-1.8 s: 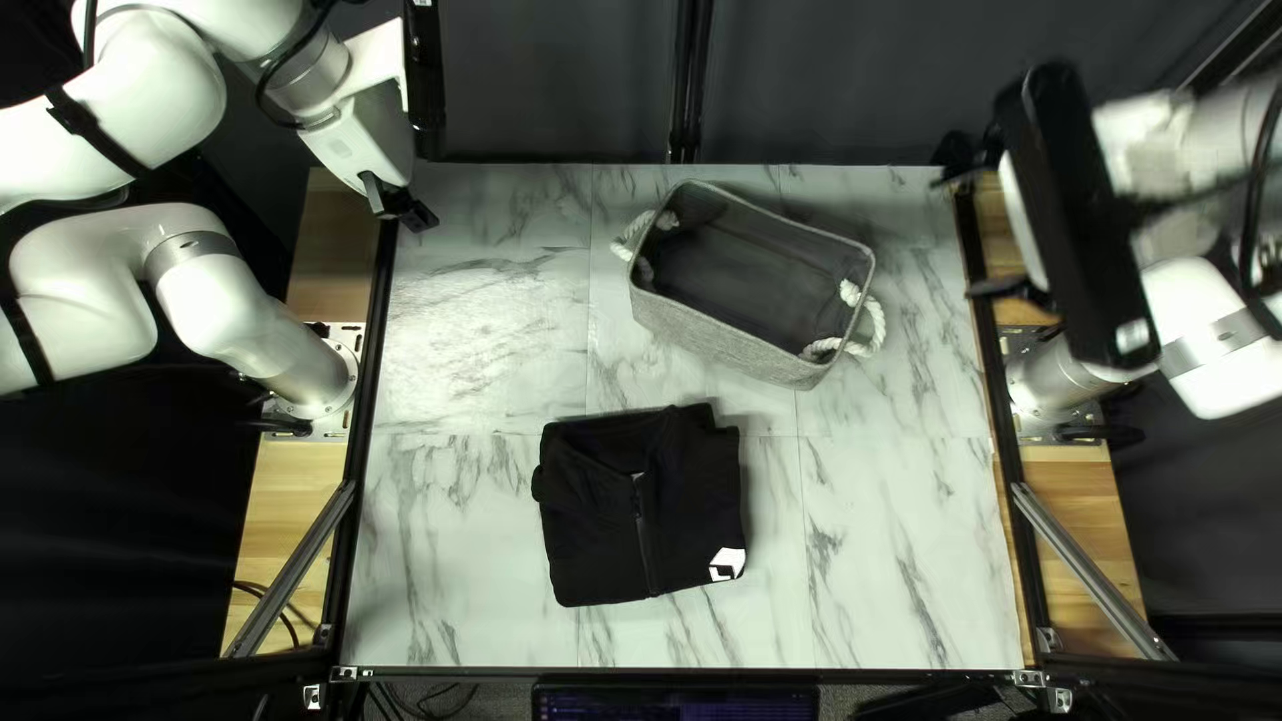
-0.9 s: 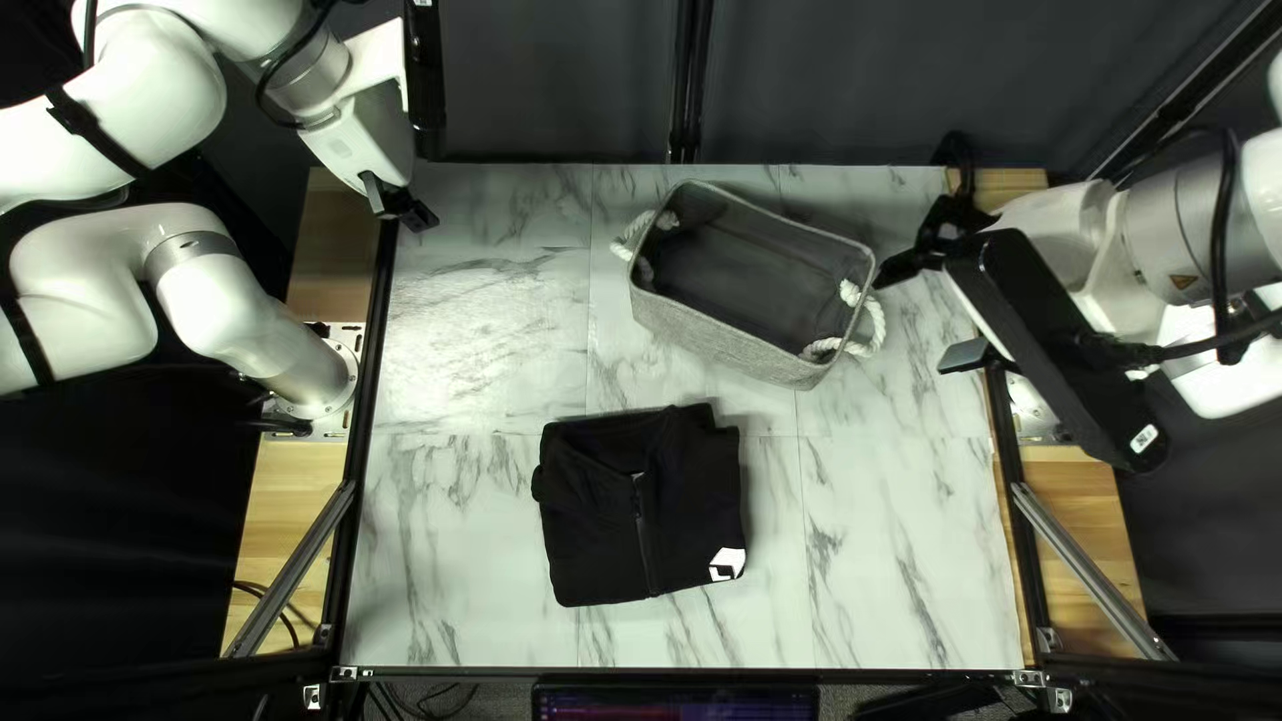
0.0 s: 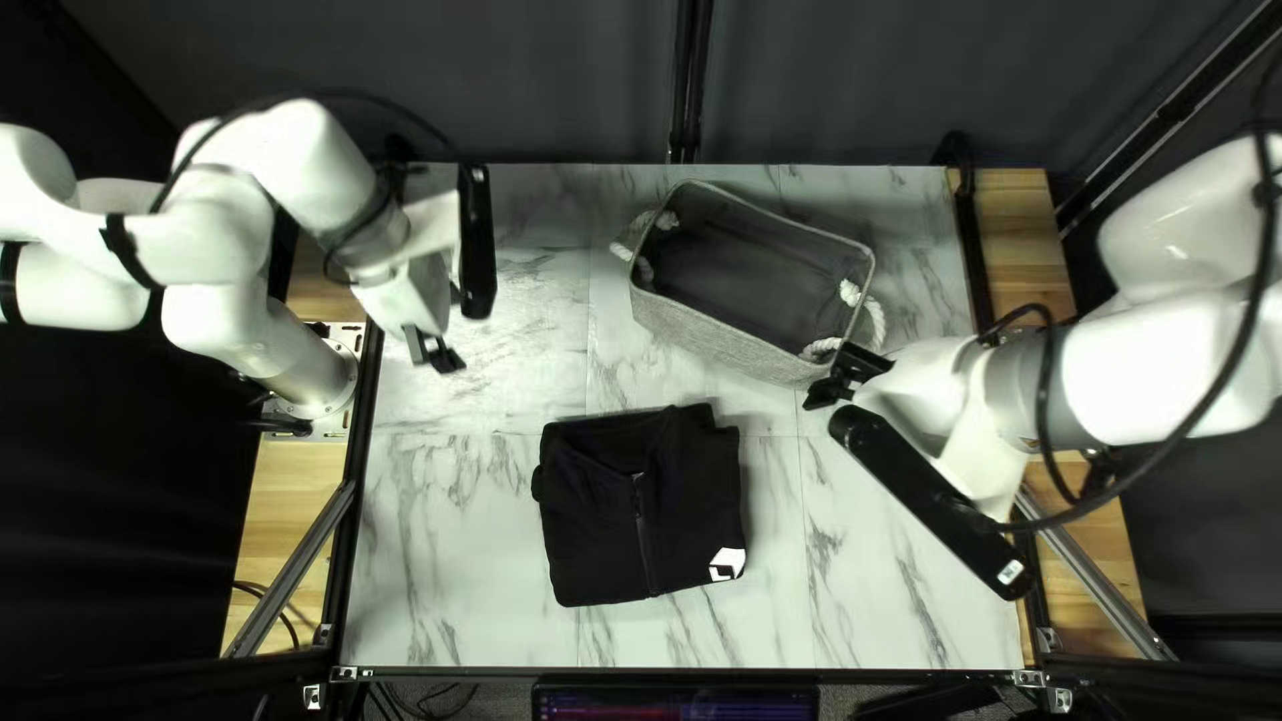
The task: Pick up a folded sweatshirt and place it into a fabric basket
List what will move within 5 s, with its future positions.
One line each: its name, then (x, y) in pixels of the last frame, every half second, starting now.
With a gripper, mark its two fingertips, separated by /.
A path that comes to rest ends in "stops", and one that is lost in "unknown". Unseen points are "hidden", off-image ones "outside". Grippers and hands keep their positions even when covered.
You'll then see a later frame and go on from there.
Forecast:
left gripper: (453, 369)/(443, 347) (468, 412)/(456, 385) (477, 440)/(466, 410) (497, 453)/(485, 420) (524, 467)/(510, 431) (522, 469)/(509, 433) (520, 471)/(508, 435) (519, 470)/(506, 435) (526, 469)/(512, 435) (543, 475)/(531, 441) (545, 475)/(535, 441)
right gripper: (803, 401)/(859, 457) (798, 398)/(861, 464) (798, 407)/(854, 471) (790, 442)/(827, 478) (767, 465)/(797, 480) (748, 457)/(776, 473) (728, 448)/(755, 467) (717, 438)/(744, 461) (720, 430)/(747, 455) (718, 427)/(742, 446) (706, 424)/(730, 440)

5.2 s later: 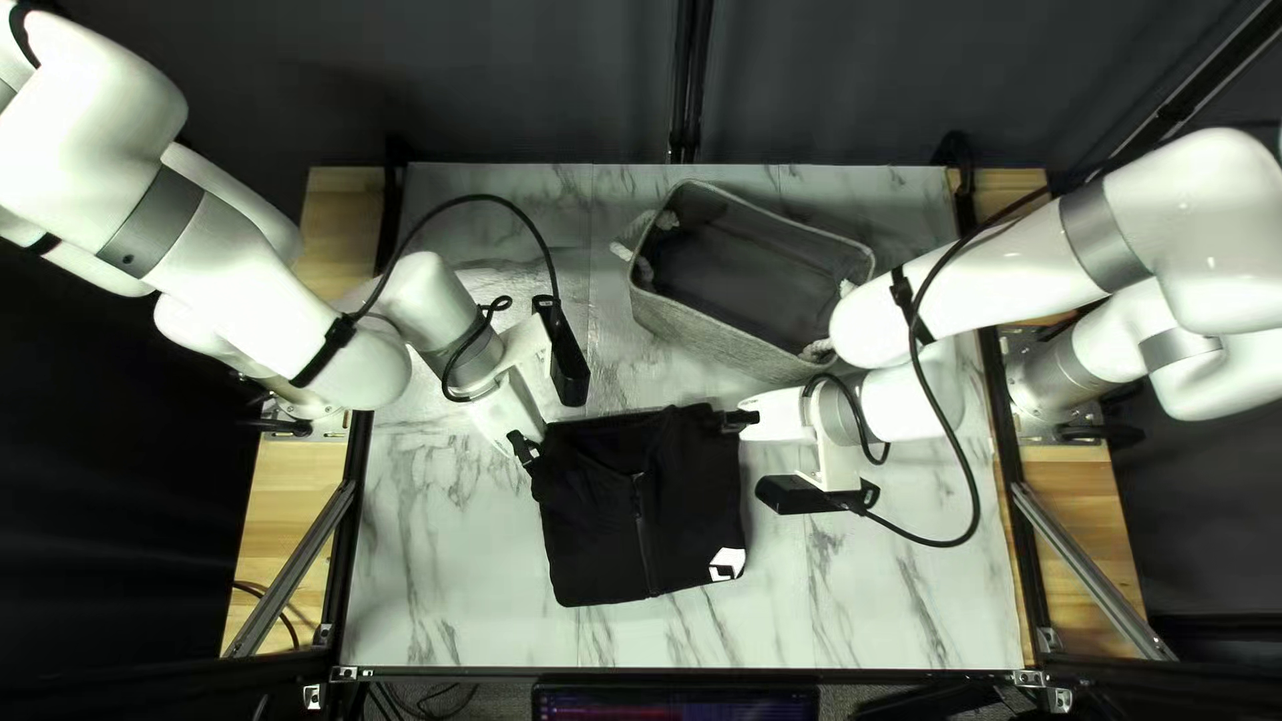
left gripper: (545, 475)/(535, 441) (545, 475)/(535, 441) (545, 475)/(535, 441) (545, 475)/(535, 441) (545, 475)/(535, 441) (545, 475)/(535, 441) (542, 476)/(532, 442) (546, 481)/(538, 452) (554, 487)/(548, 465) (562, 494)/(558, 479) (565, 497)/(561, 485)
right gripper: (701, 423)/(725, 439) (685, 430)/(709, 444) (678, 426)/(702, 440) (670, 427)/(692, 440) (670, 429)/(686, 439) (675, 430)/(684, 437) (681, 435)/(686, 439) (685, 437)/(689, 441) stops

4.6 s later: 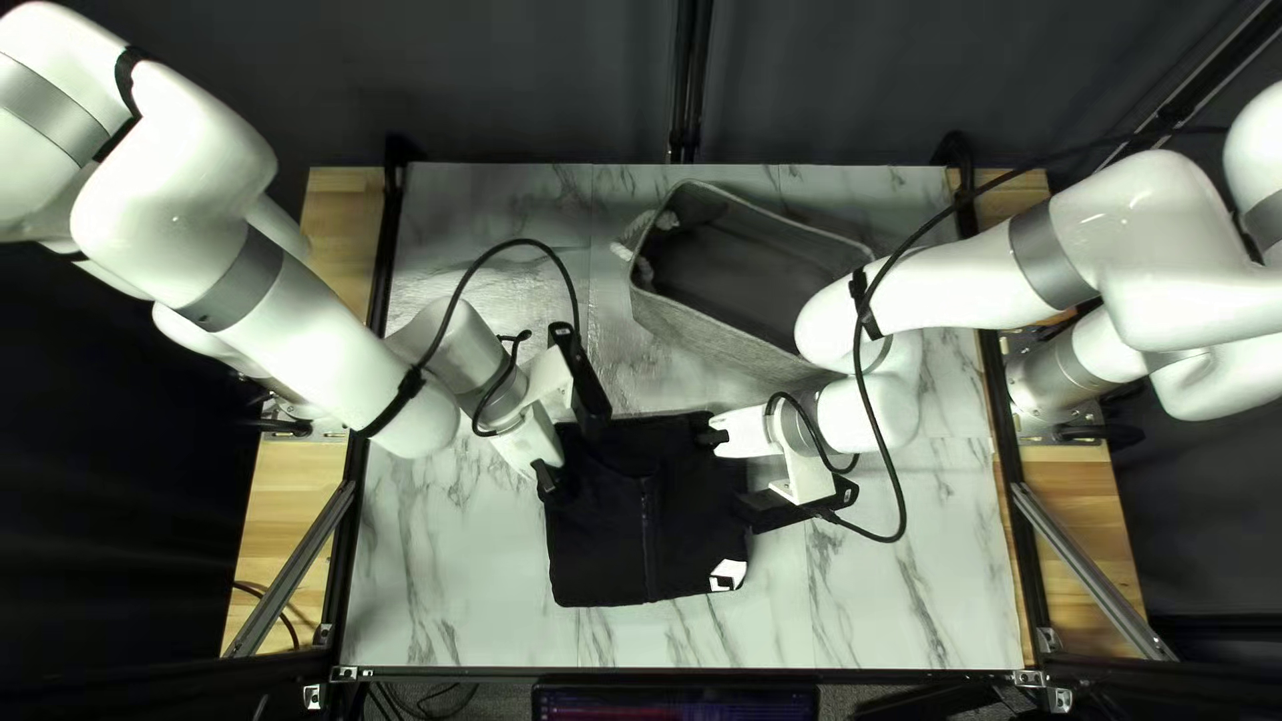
folded black sweatshirt: (647, 509) (647, 509) (647, 509) (646, 509) (645, 492) (643, 446) (656, 387) (694, 318) (731, 256) (756, 226) (763, 221)
left gripper: (563, 495)/(559, 481) (565, 497)/(561, 486) (570, 499)/(566, 489) (571, 492)/(567, 482) (568, 461)/(564, 452) (573, 400)/(570, 392) (582, 320)/(582, 315) (606, 235)/(606, 231) (649, 155)/(651, 154) (680, 120)/(682, 121) (686, 119)/(688, 121)
right gripper: (691, 439)/(695, 443) (691, 439)/(695, 443) (691, 439)/(695, 443) (694, 440)/(698, 444) (699, 435)/(703, 439) (703, 410)/(707, 414) (728, 361)/(732, 365) (781, 292)/(785, 296) (836, 220)/(840, 224) (865, 176)/(869, 181) (866, 158)/(870, 164)

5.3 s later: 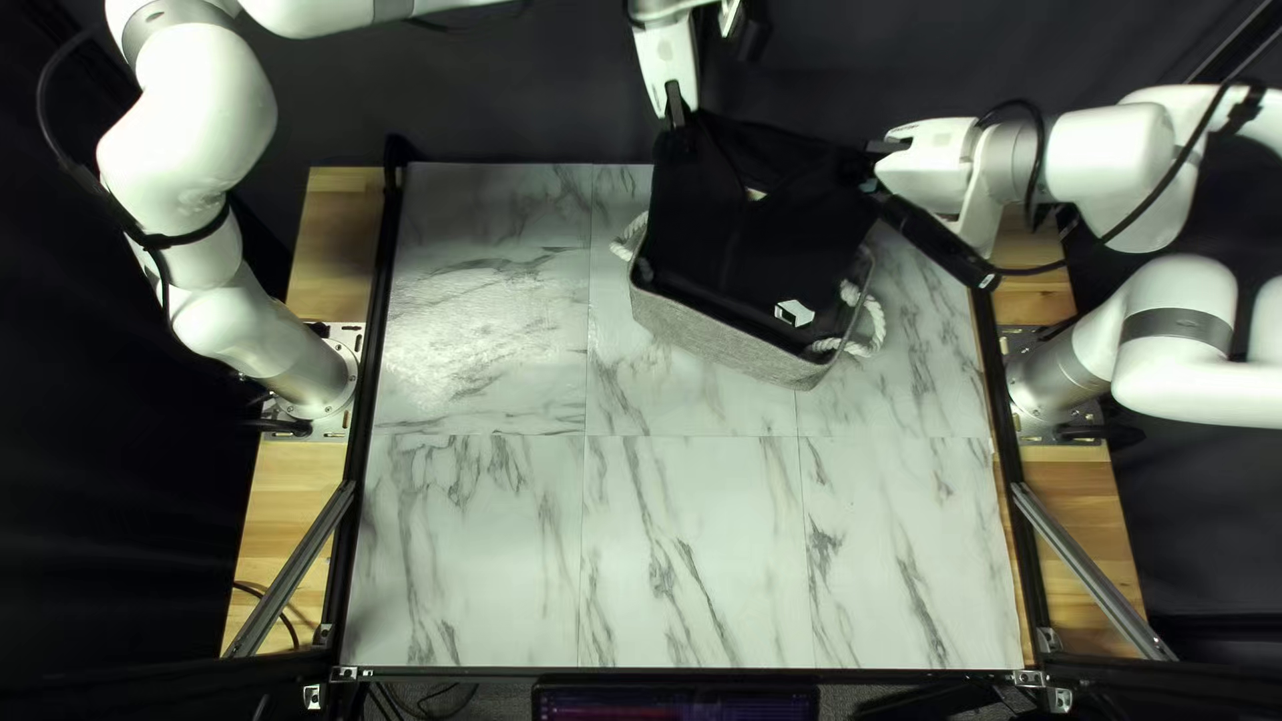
folded black sweatshirt: (759, 222) (747, 239) (732, 243) (717, 246) stops
gray fabric basket with rope handles: (751, 282) (749, 282) (734, 274) (719, 266) stops
left gripper: (679, 126)/(681, 128) (665, 147)/(667, 149) (661, 162)/(663, 164) (657, 176)/(659, 178) (656, 178)/(658, 180) (654, 179)/(656, 181) (652, 181)/(654, 183) (650, 181)/(652, 183) (648, 182)/(650, 184) (651, 197)/(653, 199) (657, 220)/(659, 220)
right gripper: (857, 154)/(861, 160) (833, 175)/(837, 181) (827, 193)/(832, 200) (821, 211)/(828, 219) (820, 218)/(851, 242) (807, 234)/(850, 277) (809, 241)/(851, 304) (842, 226)/(883, 303) (875, 211)/(915, 303) (885, 206)/(925, 302) (885, 206)/(925, 302)

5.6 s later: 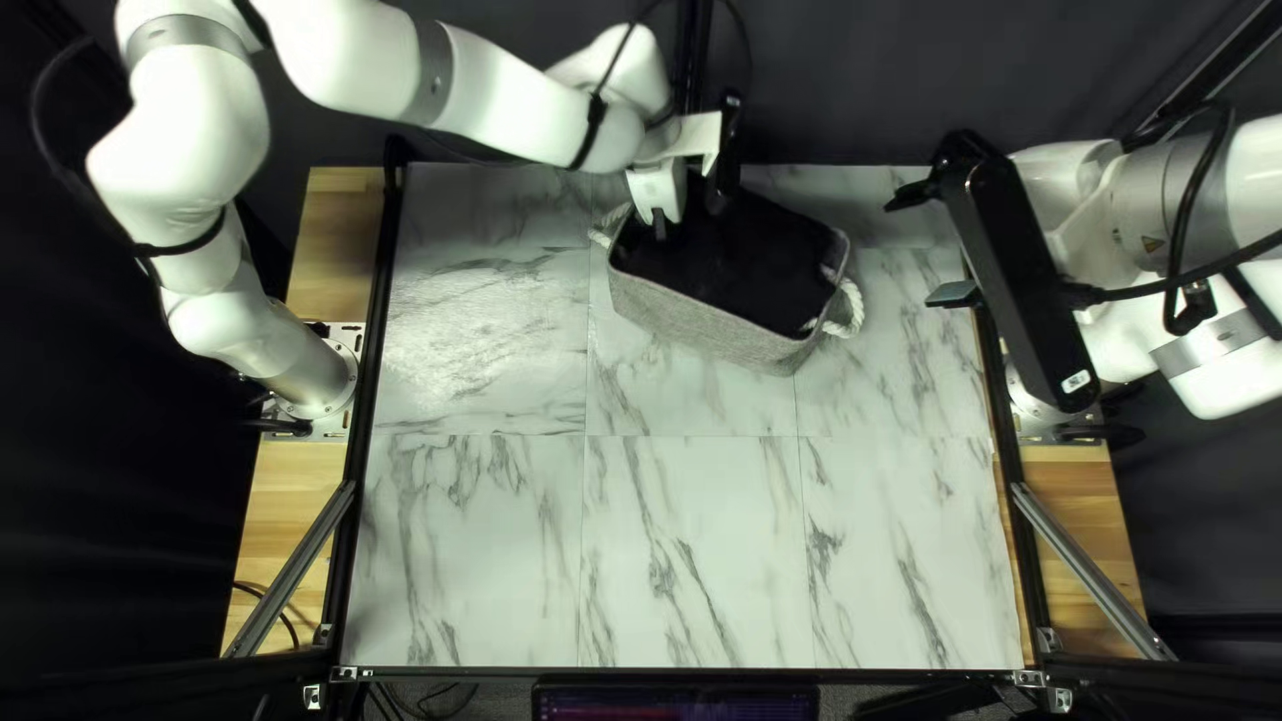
left gripper: (663, 244)/(665, 244) (644, 261)/(653, 251) (636, 267)/(650, 252) (657, 246)/(672, 236) (672, 254)/(681, 243) (667, 270)/(673, 258) (637, 267)/(651, 253) (558, 322)/(561, 298) (495, 332)/(491, 308) (468, 327)/(462, 308) (465, 324)/(459, 306)
right gripper: (885, 206)/(925, 302) (890, 205)/(930, 301) (897, 193)/(934, 293) (901, 184)/(935, 288) (889, 190)/(926, 291) (889, 194)/(927, 294) (917, 176)/(942, 281) (885, 161)/(911, 255) (829, 162)/(873, 244) (783, 157)/(834, 230) (754, 173)/(810, 238)

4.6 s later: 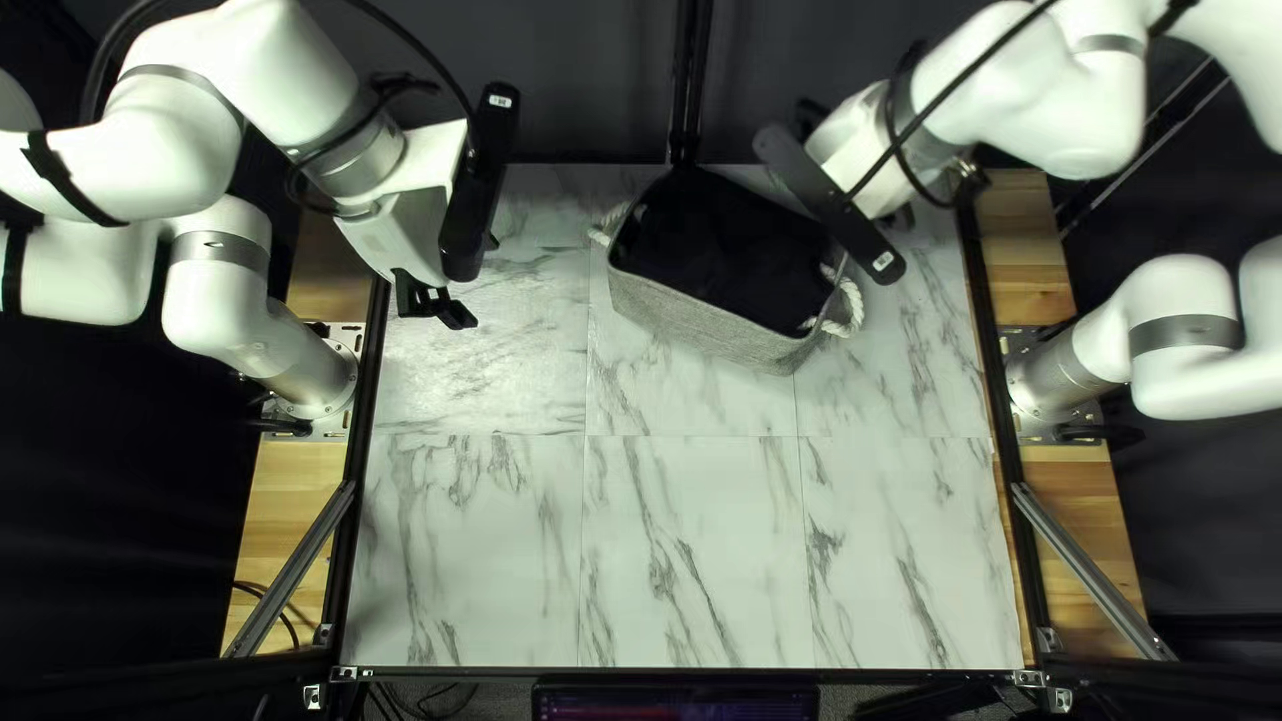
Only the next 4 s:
right gripper: (771, 154)/(823, 226) (748, 180)/(805, 242) (724, 206)/(787, 258) (709, 228)/(775, 275) (705, 245)/(772, 295) (705, 183)/(773, 240) (779, 156)/(839, 225) (853, 71)/(891, 168) (907, 5)/(929, 103)

